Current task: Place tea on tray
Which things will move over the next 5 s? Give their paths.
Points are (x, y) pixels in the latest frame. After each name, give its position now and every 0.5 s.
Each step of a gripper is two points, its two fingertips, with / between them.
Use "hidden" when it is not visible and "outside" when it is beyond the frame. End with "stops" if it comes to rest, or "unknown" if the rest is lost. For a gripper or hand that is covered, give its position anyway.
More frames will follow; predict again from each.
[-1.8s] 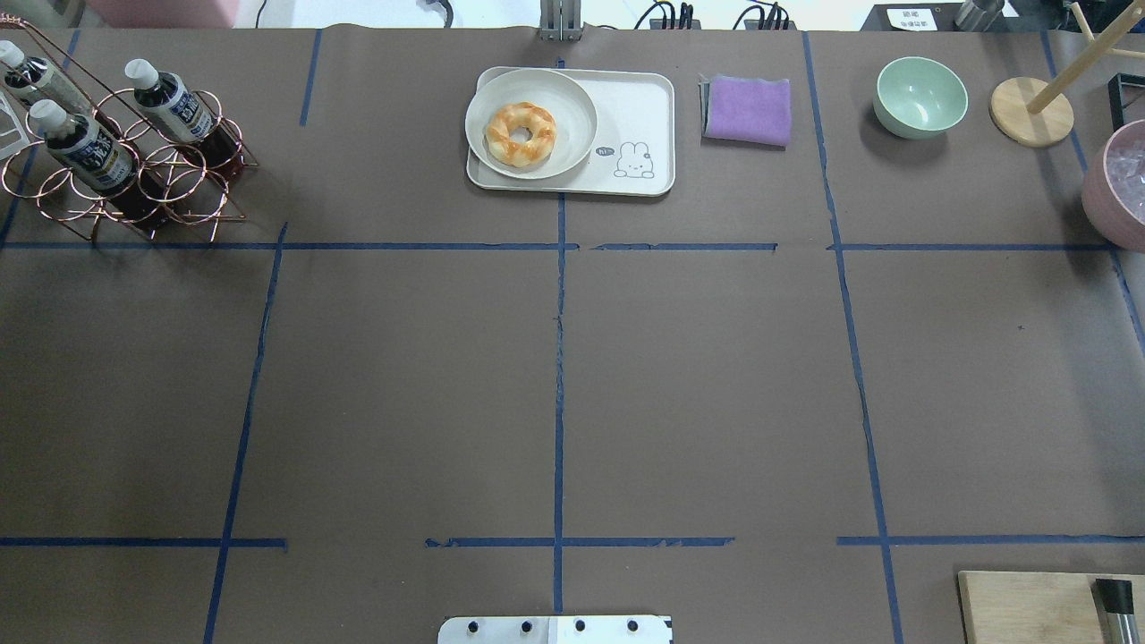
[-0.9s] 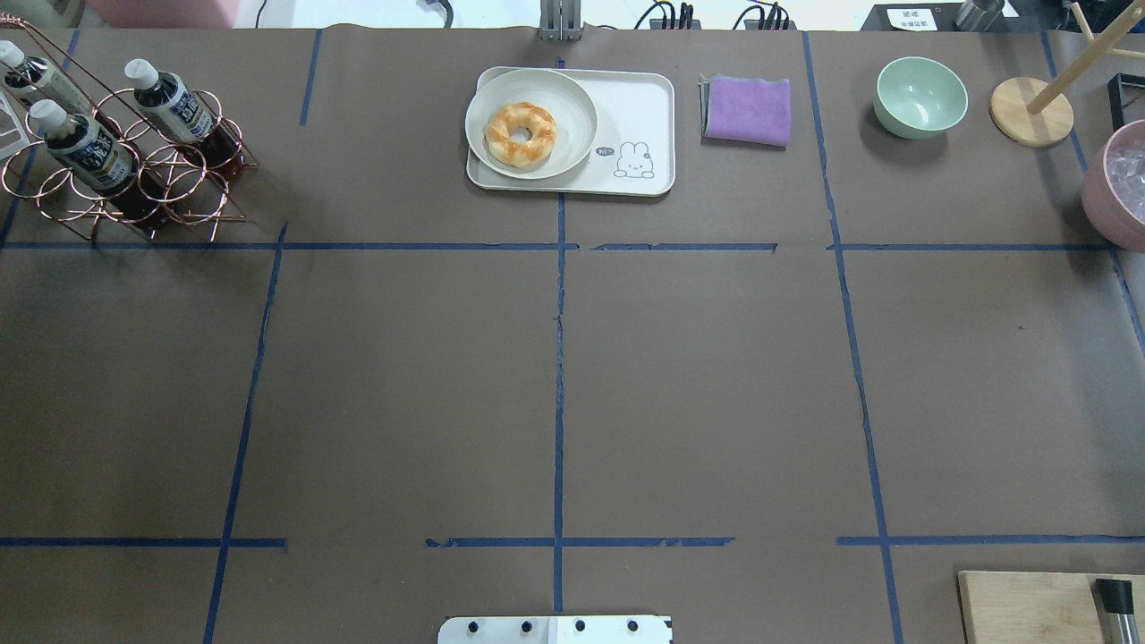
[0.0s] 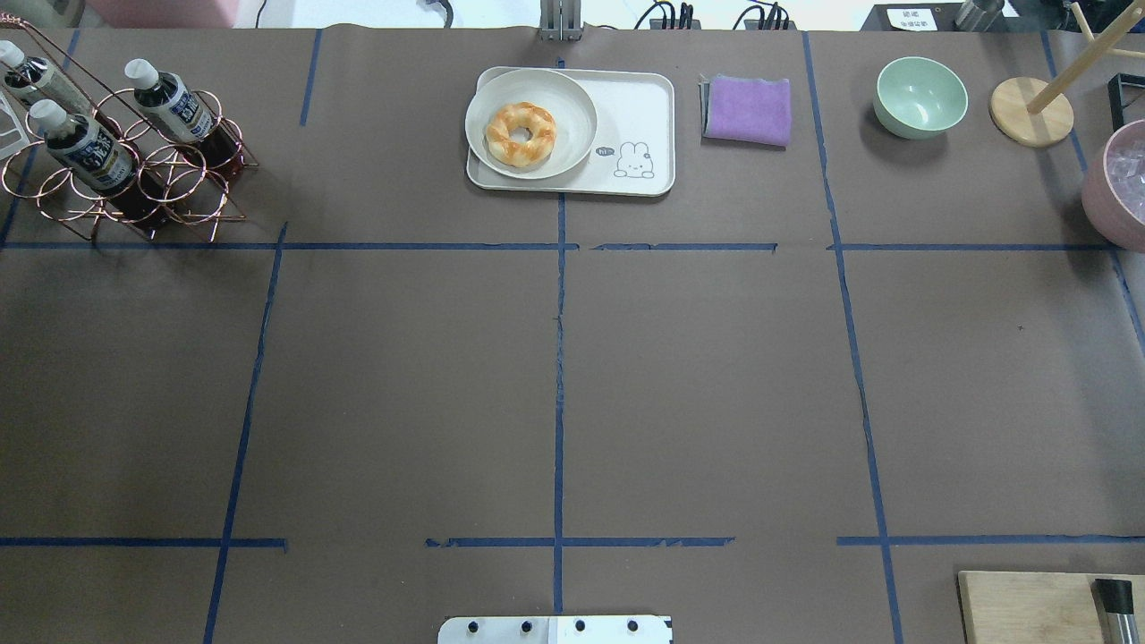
robot's left gripper: outside outside outside outside outside outside outside/(21, 148) (7, 146)/(82, 151) (27, 146)/(101, 155) (30, 134)/(105, 145) (18, 122)/(91, 131)

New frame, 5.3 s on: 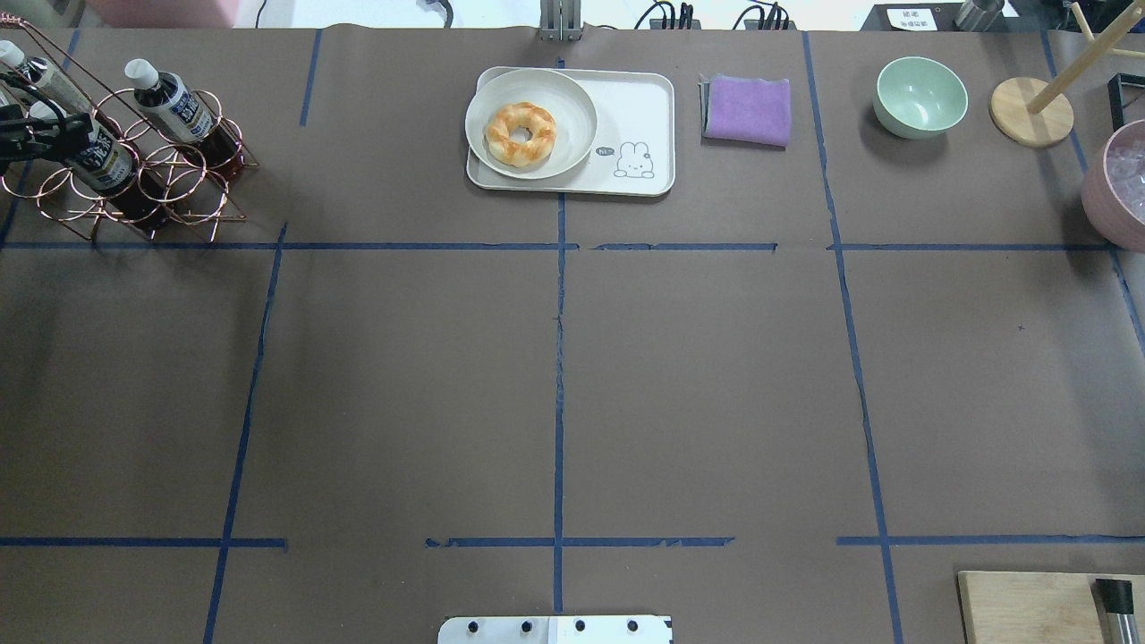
dark tea bottle with white cap: (102, 168) (102, 168) (102, 168) (100, 165) (91, 155) (81, 145) (74, 138) (64, 130) (52, 121) (42, 116) (85, 138)
robot's left gripper: (32, 116)/(96, 125) (40, 111)/(92, 117) (37, 111)/(88, 117) (46, 109)/(86, 113) (44, 89)/(72, 92) (33, 78)/(60, 81) (19, 69)/(45, 71) (11, 62)/(38, 64) outside outside outside

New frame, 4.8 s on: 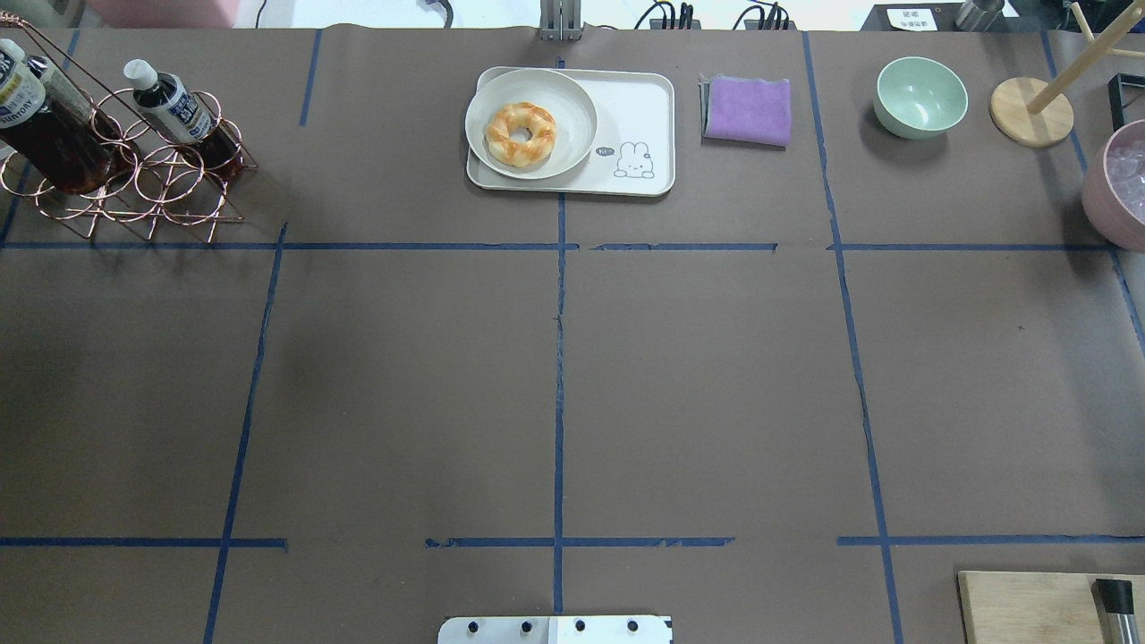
dark tea bottle with white cap: (38, 122) (179, 170) (352, 225) (491, 274) (544, 286) (551, 296) (569, 306) (561, 302) stops
robot's left gripper: outside (101, 86)/(132, 87) (321, 160)/(350, 160) (468, 208)/(497, 208) (512, 216)/(540, 215) (519, 229)/(547, 227) (510, 230)/(559, 227) (496, 232)/(575, 226) (486, 219)/(568, 215) (371, 211)/(452, 215) (231, 231)/(315, 243)
robot's right gripper: outside outside outside outside outside outside outside outside outside outside (1139, 137)/outside

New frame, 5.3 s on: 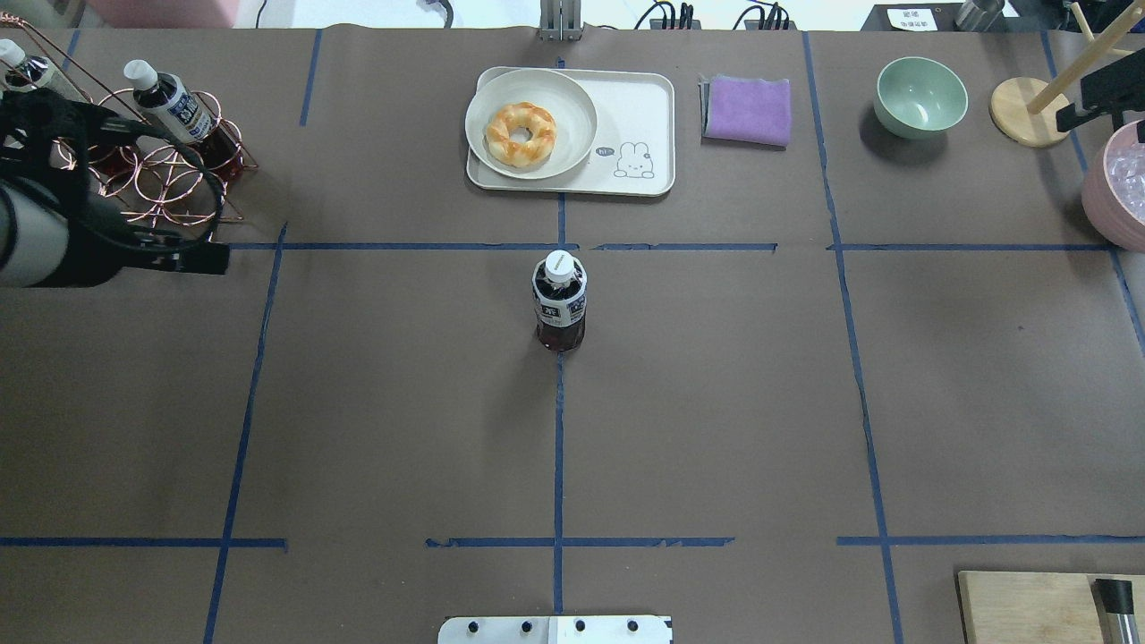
robot's left gripper: (141, 242)/(225, 258) outside/(59, 268) outside outside outside stops
robot's right gripper: (1061, 125)/(1136, 135) (898, 124)/(982, 137) (704, 188)/(792, 200) (579, 243)/(665, 252) (533, 257)/(617, 263) (519, 254)/(592, 258) (527, 255)/(591, 257) (533, 260)/(589, 260) (535, 263)/(588, 263) (537, 266)/(587, 266) (546, 267)/(580, 267)

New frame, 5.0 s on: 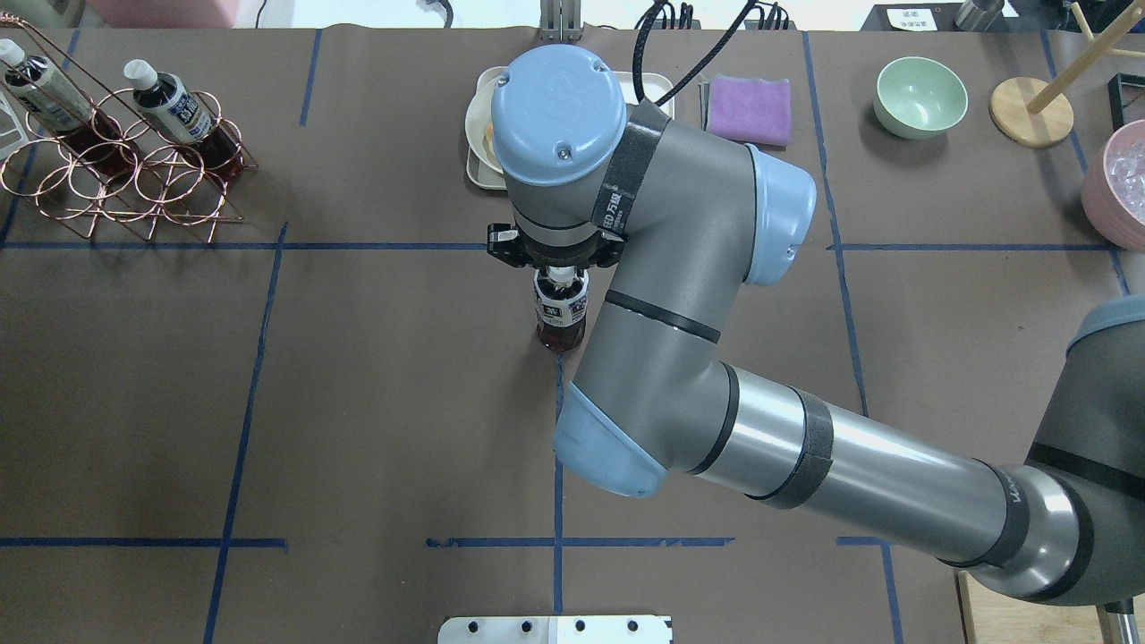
dark tea bottle with white cap: (560, 302) (568, 275) (609, 183) (643, 121) (653, 100) (648, 95) (646, 94) (635, 96) stops
robot's right gripper: (545, 267)/(581, 267) (553, 239)/(582, 240) (609, 133)/(639, 133) (644, 70)/(671, 70) (653, 53)/(678, 52) (648, 49)/(673, 48) (645, 48)/(671, 47) (643, 49)/(675, 48) (623, 42)/(692, 41) (654, 42)/(729, 47) (786, 127)/(866, 123)

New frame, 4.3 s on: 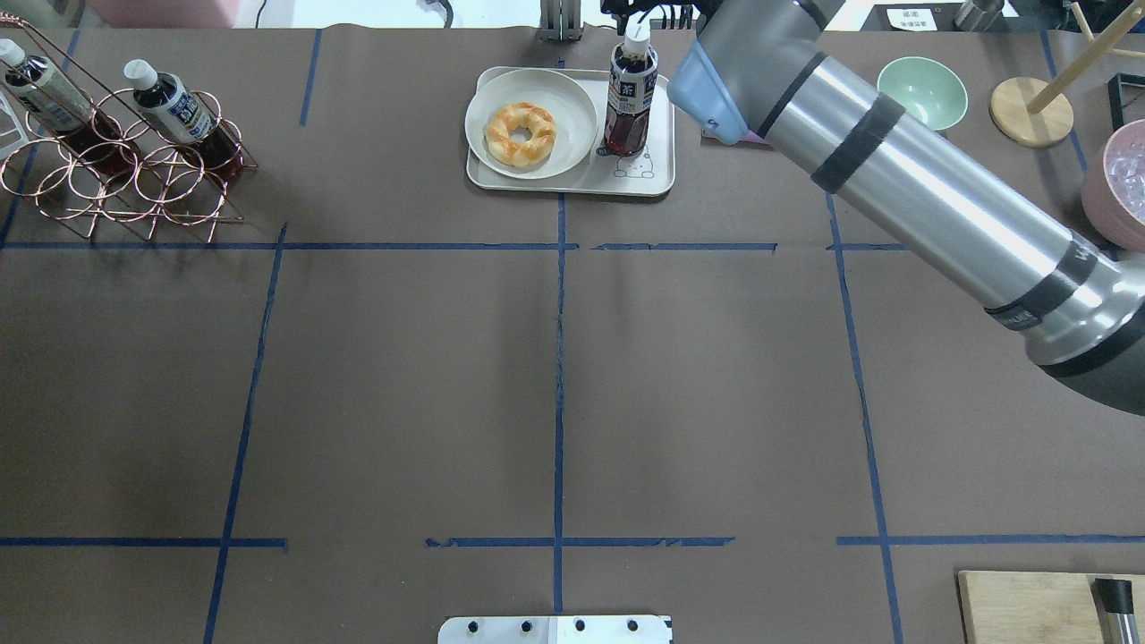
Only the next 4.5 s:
robot's right gripper: (626, 33)/(698, 35) (708, 78)/(788, 82) (897, 171)/(975, 156) (1132, 226)/outside outside outside outside outside outside outside

